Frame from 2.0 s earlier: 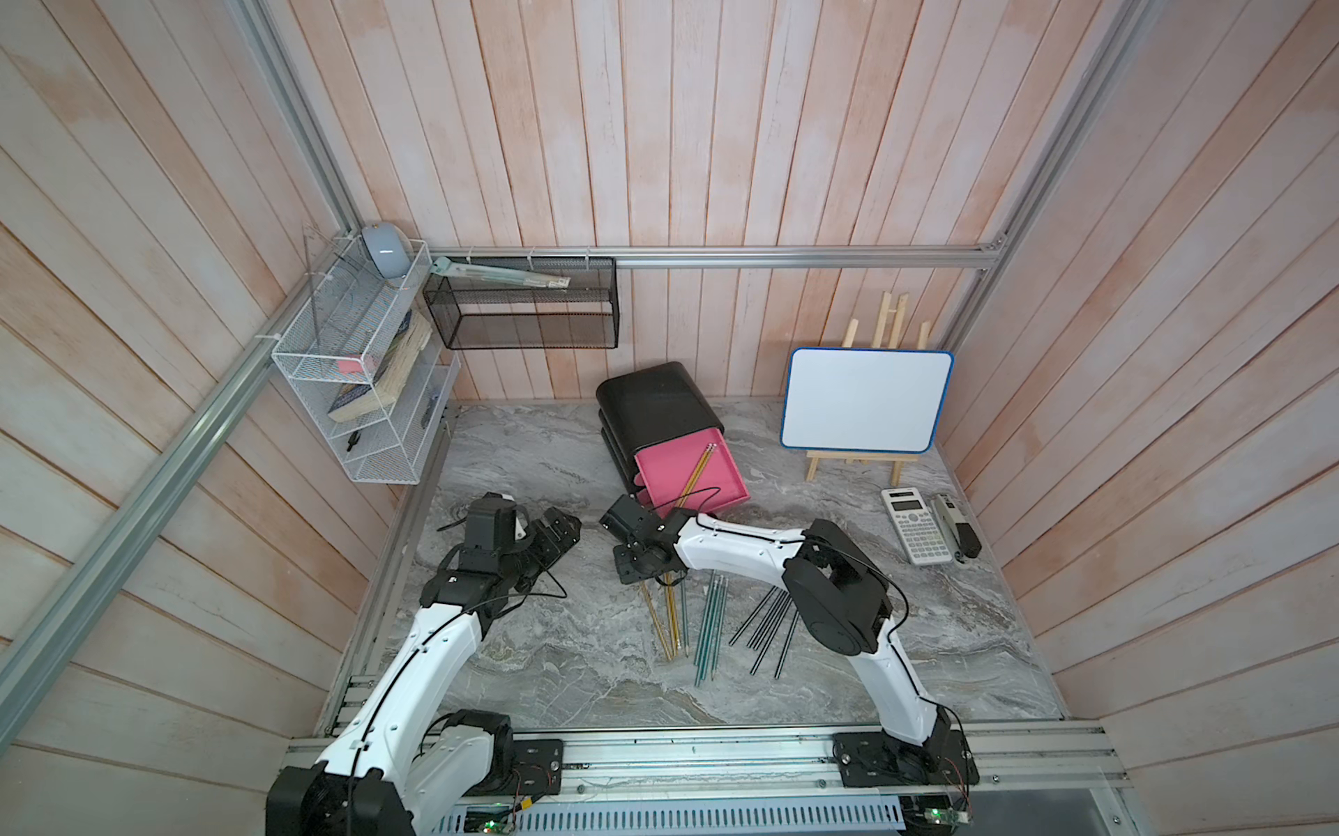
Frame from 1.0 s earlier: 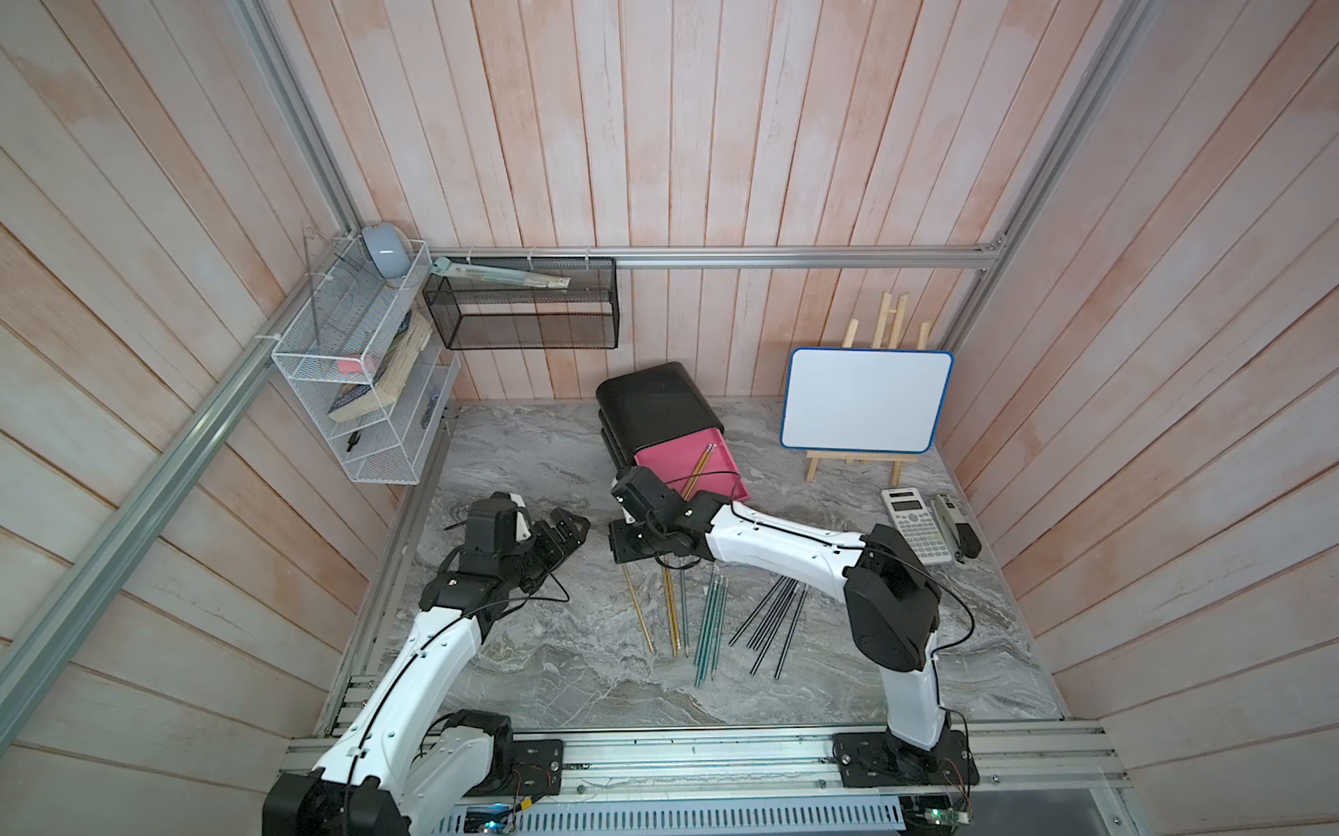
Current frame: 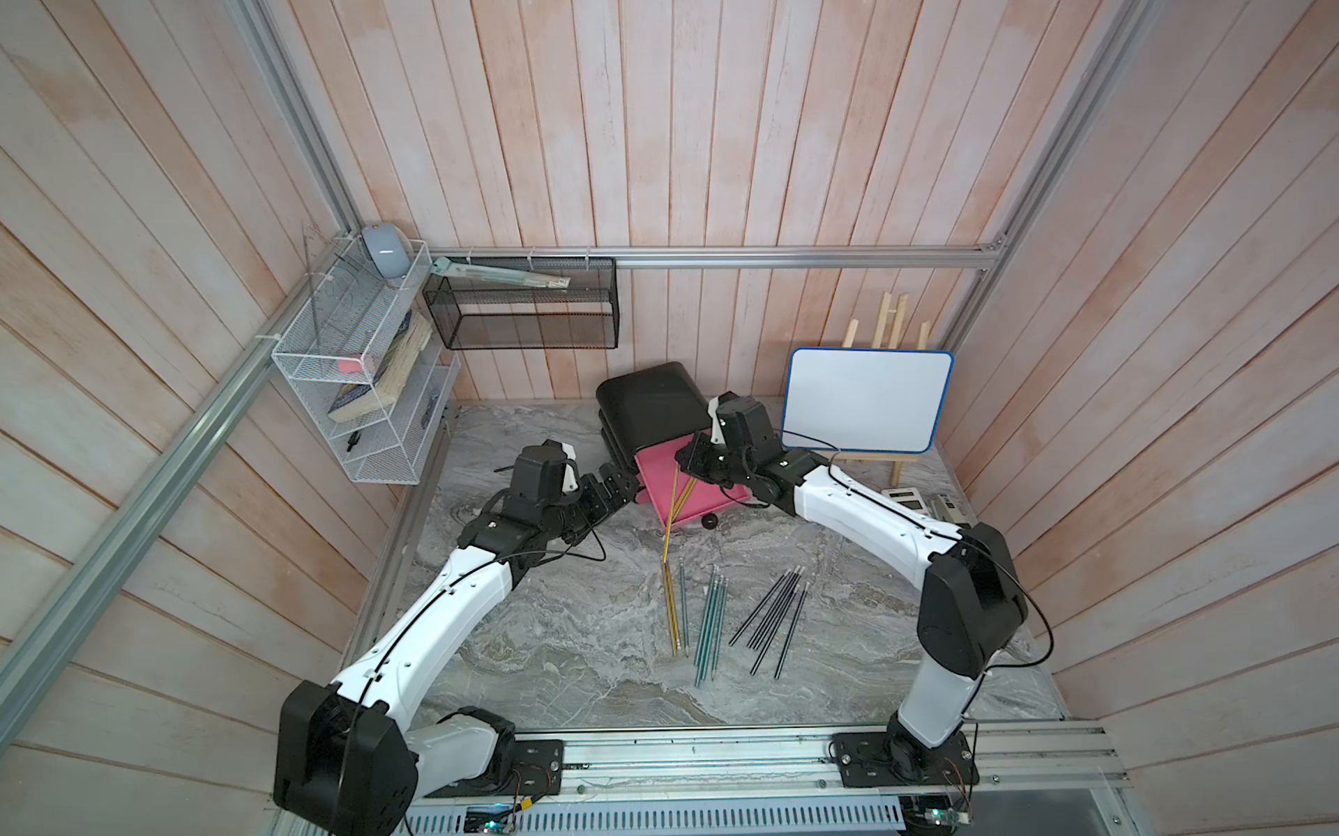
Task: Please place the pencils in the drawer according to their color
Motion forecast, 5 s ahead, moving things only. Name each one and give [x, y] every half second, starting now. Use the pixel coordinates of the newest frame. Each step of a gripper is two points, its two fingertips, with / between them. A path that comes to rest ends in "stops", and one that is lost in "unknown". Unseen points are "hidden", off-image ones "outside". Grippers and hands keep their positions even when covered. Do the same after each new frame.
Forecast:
robot's left gripper: [601, 512]/[637, 481] [613, 503]/[650, 474] [614, 503]/[650, 474] [614, 501]/[651, 472] [609, 503]/[646, 476] [578, 536]/[617, 508] [562, 551]/[602, 522] [561, 551]/[602, 522] [561, 552]/[602, 522] [561, 551]/[601, 522] [552, 549]/[591, 518]
robot's right gripper: [676, 455]/[679, 456] [717, 425]/[720, 427] [723, 420]/[726, 423] [702, 432]/[711, 437] [695, 434]/[711, 442] [639, 523]/[658, 522] [651, 601]/[675, 594] [651, 613]/[674, 604] [635, 612]/[656, 602] [613, 565]/[638, 557] [621, 568]/[644, 563]

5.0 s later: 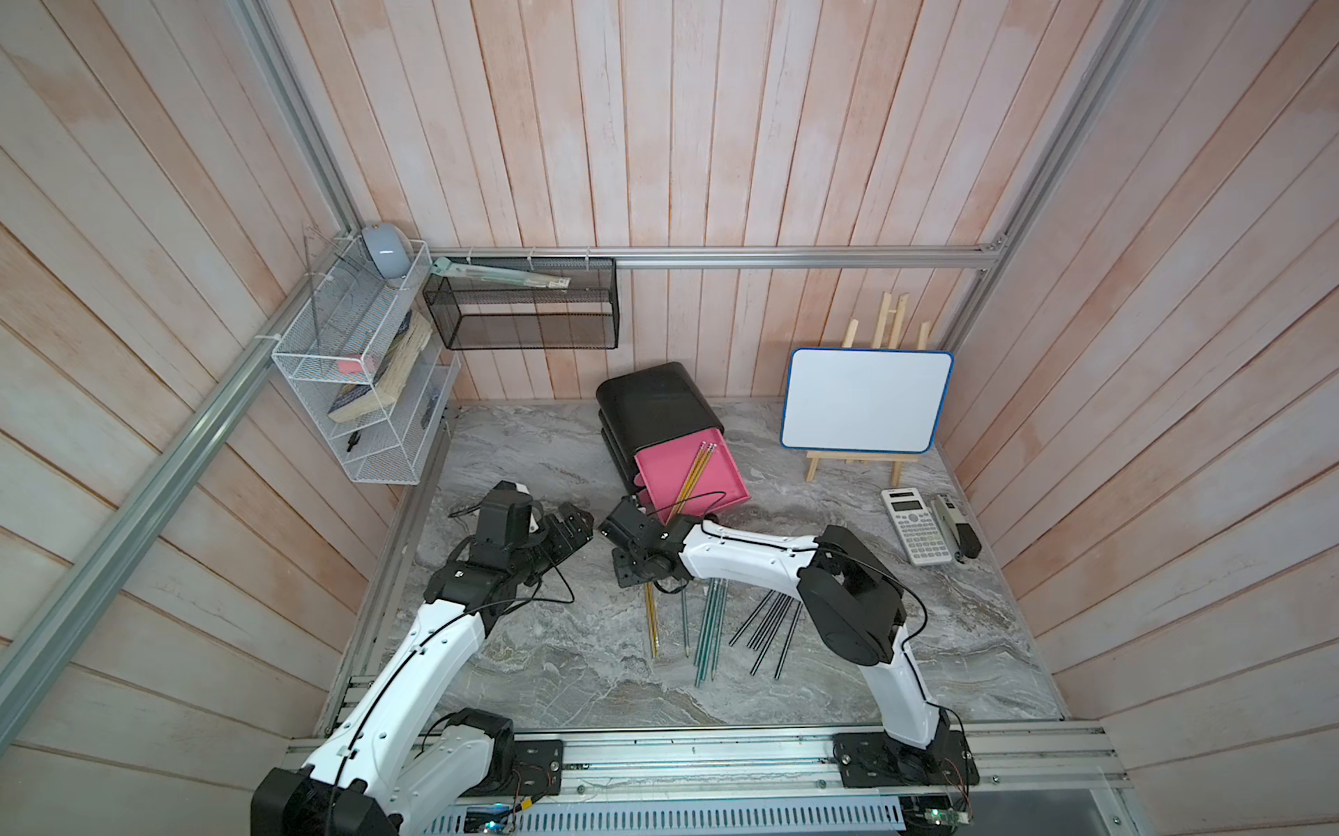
yellow pencil: [649, 614] [649, 614] [646, 617] [646, 619] [646, 619] [648, 618] [646, 602] [646, 557] [670, 505] [678, 493] [684, 483]
robot's left gripper: [552, 549]/[591, 518] [551, 548]/[590, 516] [550, 548]/[588, 516] [548, 547]/[586, 515] [548, 547]/[586, 515] [548, 544]/[586, 512] [551, 542]/[588, 509] [564, 531]/[599, 499] [605, 507]/[642, 479] [623, 501]/[661, 475] [623, 501]/[661, 475]
robot's right gripper: [621, 568]/[644, 563] [623, 570]/[646, 564] [619, 570]/[641, 564] [617, 565]/[634, 560] [626, 563]/[629, 562] [625, 569]/[629, 568] [619, 542]/[623, 542] [635, 494]/[639, 495] [679, 444]/[681, 446] [728, 419]/[731, 421] [726, 427]/[728, 429]

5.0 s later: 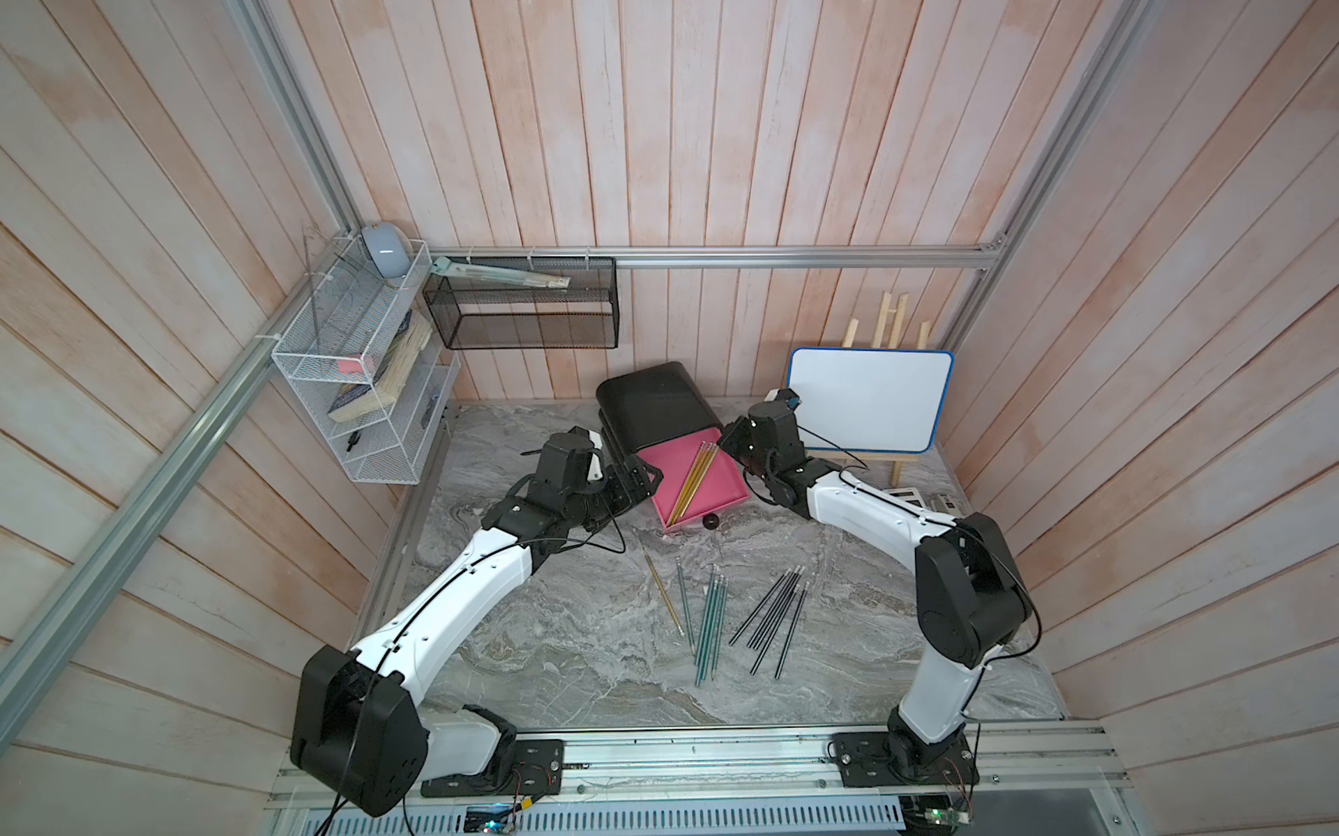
yellow pencil: [665, 596] [665, 596] [665, 596] [665, 596] [665, 596] [665, 596] [665, 596] [663, 600] [658, 610] [650, 612] [636, 603]
robot's left gripper: [623, 501]/[661, 475] [623, 499]/[661, 473] [614, 502]/[653, 476] [579, 528]/[618, 499] [570, 546]/[609, 517] [568, 556]/[607, 528] [567, 557]/[607, 528] [568, 558]/[607, 529] [568, 558]/[607, 529] [567, 559]/[606, 531] [562, 572]/[601, 542]
robot's right gripper: [726, 427]/[728, 429] [702, 431]/[713, 439] [696, 426]/[711, 434] [655, 518]/[673, 516] [659, 607]/[677, 600] [663, 636]/[680, 627] [668, 643]/[685, 634] [669, 638]/[682, 631] [673, 636]/[680, 631] [667, 644]/[670, 641] [651, 635]/[655, 632]

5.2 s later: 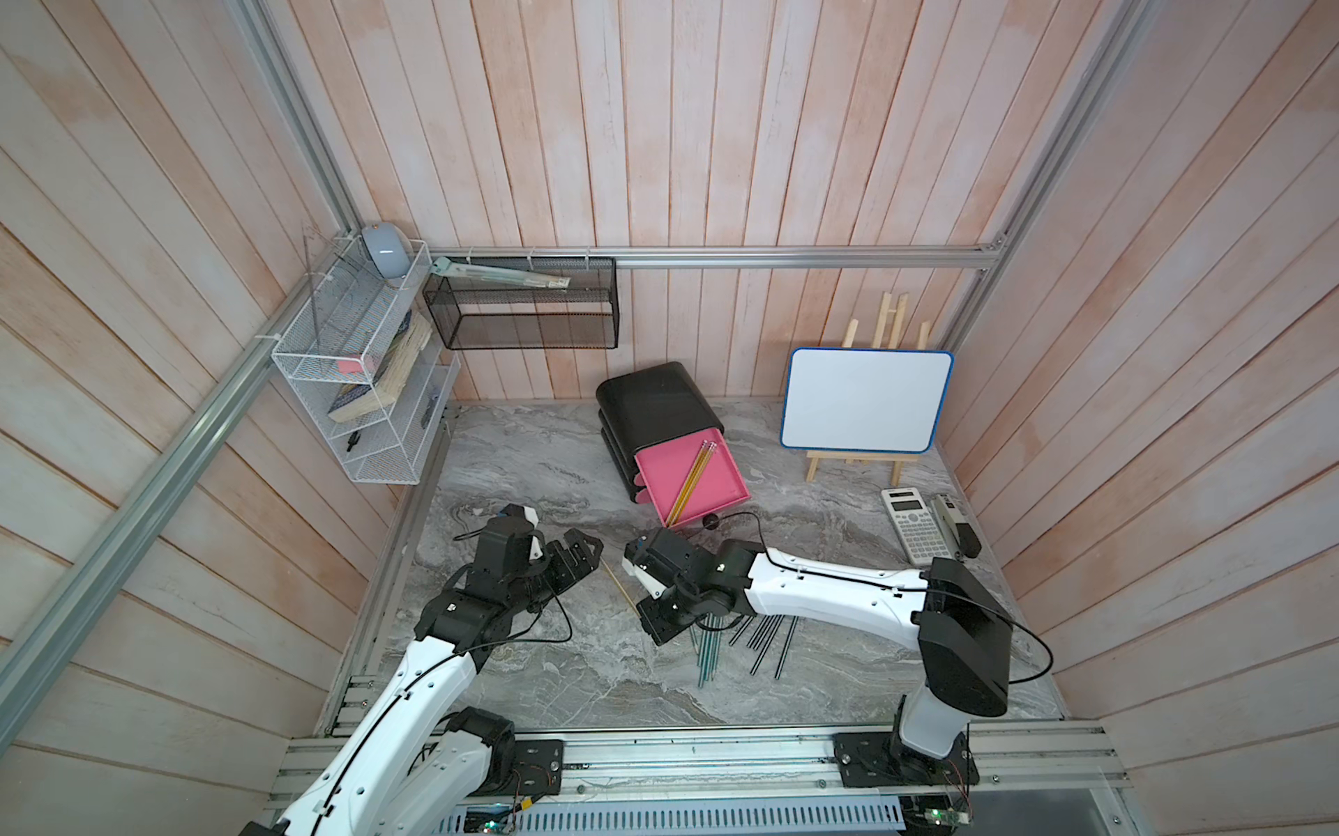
yellow pencil: [630, 600] [632, 527] [678, 500] [704, 484] [694, 480] [686, 477] [686, 479] [686, 479] [685, 477] [684, 472] [681, 464]
robot's left gripper: [562, 574]/[601, 544] [569, 555]/[607, 525] [592, 521]/[629, 492] [598, 515]/[636, 486] [598, 515]/[635, 486] [598, 514]/[635, 486] [596, 505]/[636, 477] [594, 459]/[637, 434] [587, 433]/[631, 412] stops
robot's right gripper: [644, 627]/[648, 625] [648, 574]/[652, 573] [687, 539]/[690, 539] [702, 529]/[705, 531] [691, 511]/[693, 513] [672, 482]/[683, 494] [687, 468]/[700, 482] [749, 507]/[761, 523] [746, 526]/[753, 539] [723, 518]/[728, 526] [713, 497]/[717, 504]

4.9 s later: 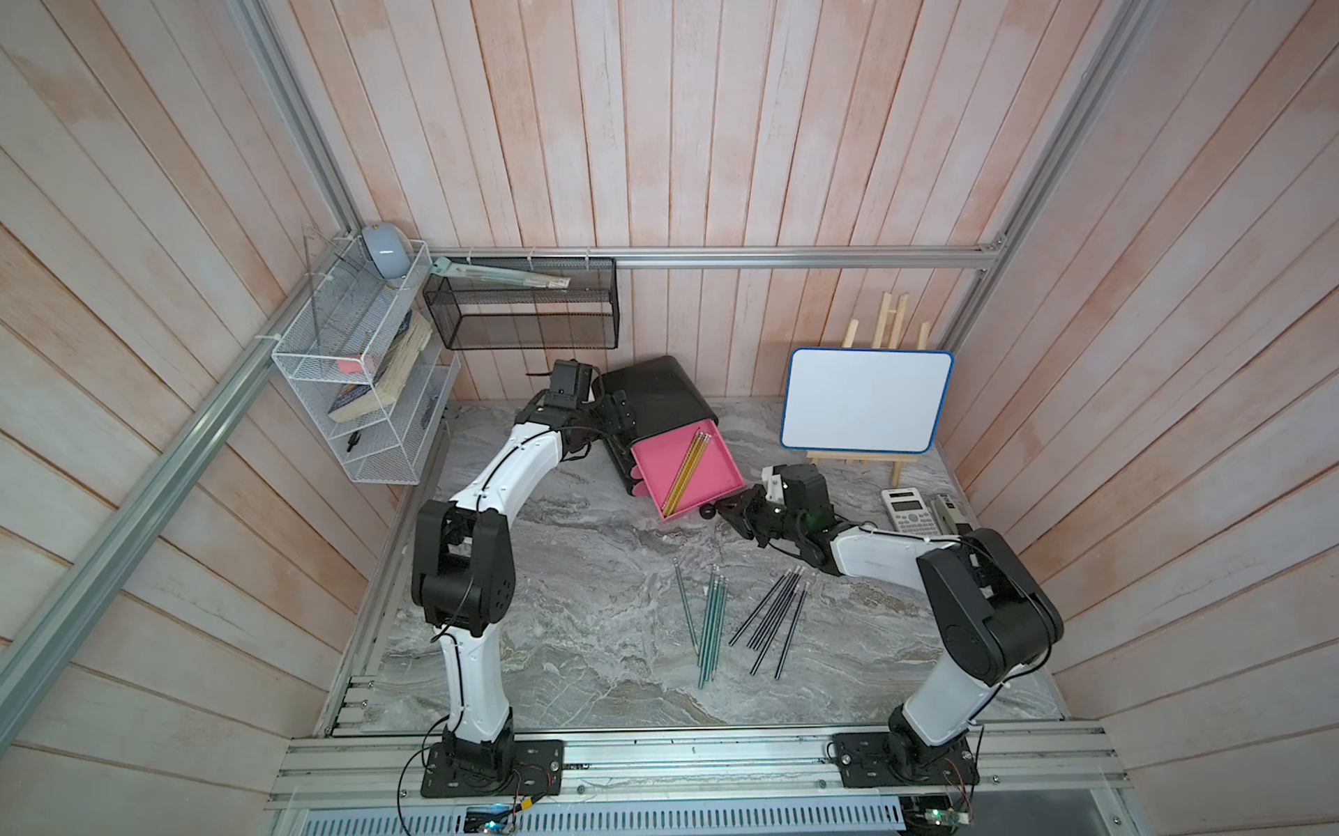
yellow pencil: [682, 481] [673, 459] [659, 437] hidden [655, 437] [651, 437] hidden hidden hidden hidden hidden
yellow pencil: [682, 474] [672, 454] [657, 435] hidden [650, 435] [646, 437] hidden hidden hidden hidden hidden
yellow pencil: [682, 468] [670, 449] [653, 433] hidden [646, 435] [642, 437] hidden hidden hidden hidden hidden
yellow pencil: [688, 468] [676, 450] [661, 433] hidden [657, 433] [653, 435] hidden hidden hidden hidden hidden
pink drawer with black knob: [686, 468] [678, 447] [665, 424] [653, 409] [661, 424] [656, 421] [646, 408] stops
robot's right gripper: [715, 503]/[719, 510] [708, 482]/[711, 488] [690, 444]/[693, 450] [676, 424]/[678, 430] [689, 451]/[695, 468] [683, 443]/[688, 455] [672, 428]/[675, 437] [672, 447]/[678, 460] [676, 452]/[683, 469] [670, 459]/[676, 475] [663, 450]/[668, 465]

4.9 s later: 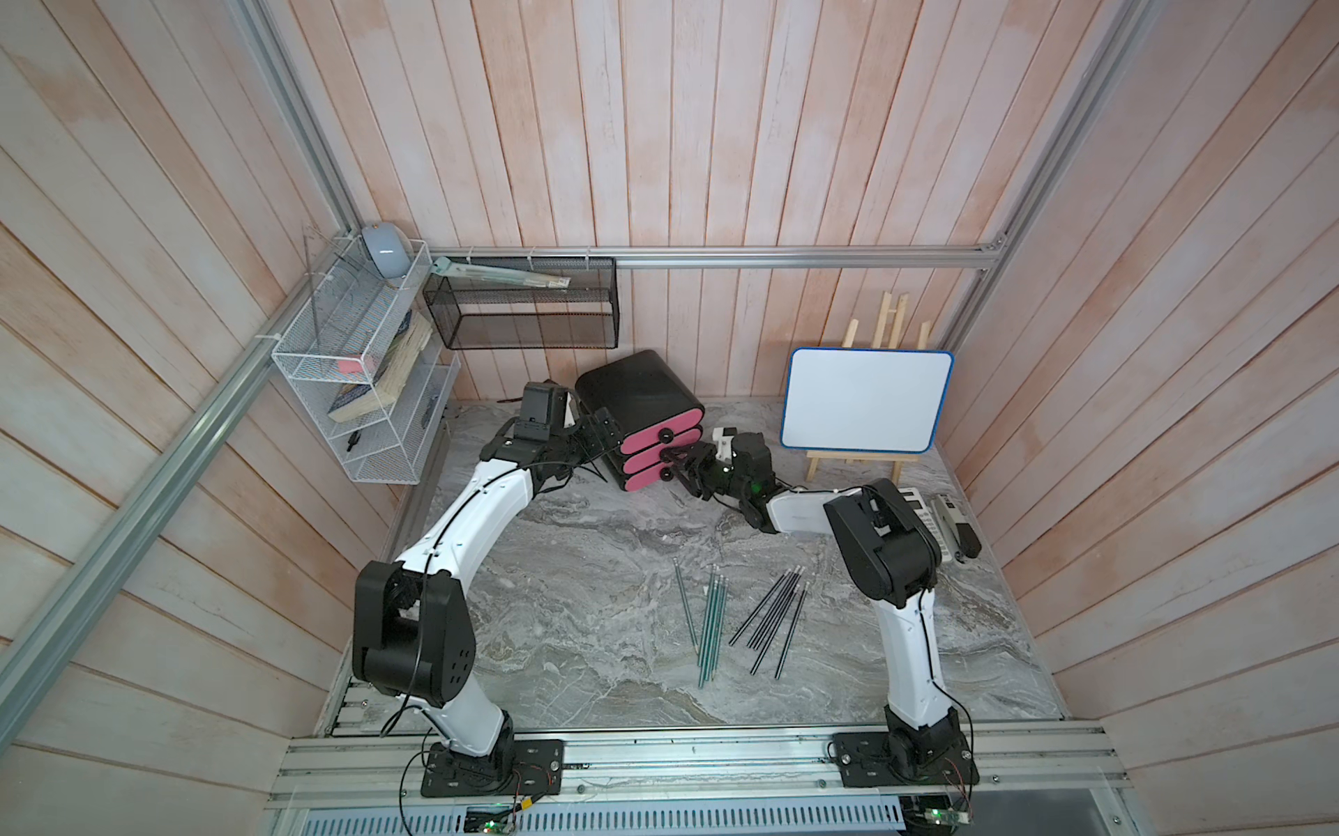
pink drawer with black knob: [646, 428] [646, 428] [655, 441] [667, 457] [674, 468] stops
robot's left gripper: [582, 453]/[622, 429] [581, 457]/[622, 433] [581, 459]/[622, 435] [589, 467]/[630, 444] [590, 472]/[632, 449] [591, 476]/[632, 453] [589, 486]/[630, 462] [587, 543]/[627, 517] stops
robot's right gripper: [664, 452]/[670, 467] [663, 451]/[666, 461] [671, 464]/[674, 475] [685, 487]/[688, 497] [689, 494]/[693, 505] [693, 496]/[701, 514] [703, 508]/[715, 522] [686, 536]/[706, 540] [673, 558]/[691, 556] [667, 558]/[683, 555] [665, 559]/[679, 555]

